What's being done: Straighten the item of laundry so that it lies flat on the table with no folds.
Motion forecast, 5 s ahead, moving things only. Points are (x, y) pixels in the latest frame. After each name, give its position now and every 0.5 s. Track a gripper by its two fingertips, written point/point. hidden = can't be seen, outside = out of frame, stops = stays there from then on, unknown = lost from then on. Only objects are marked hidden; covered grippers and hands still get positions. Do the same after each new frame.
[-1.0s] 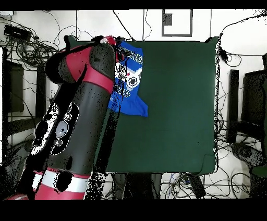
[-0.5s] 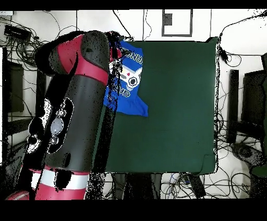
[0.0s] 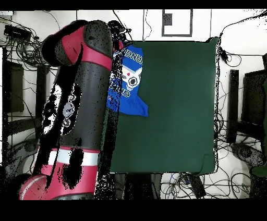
blue printed T-shirt: (118, 79) (118, 79) (118, 79) (118, 80) (118, 80) (118, 80) (118, 80) (118, 80) (117, 81) (116, 84) (116, 85)
gripper: (125, 29)/(130, 40) (134, 39)/(139, 48) (138, 60)/(141, 68) (133, 76)/(135, 83) (131, 78)/(134, 86) (127, 77)/(129, 84) (121, 81)/(123, 88) (117, 87)/(120, 94) (118, 91)/(120, 98) (116, 97)/(118, 104) (116, 97)/(119, 104)

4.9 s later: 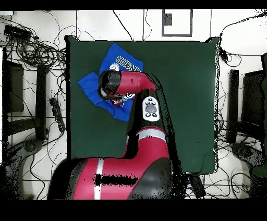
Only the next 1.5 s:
blue printed T-shirt: (116, 85) (116, 85) (115, 87) (107, 96)
gripper: (116, 97)/(118, 104) (116, 97)/(119, 104) (113, 99)/(118, 105) (103, 106)/(108, 112)

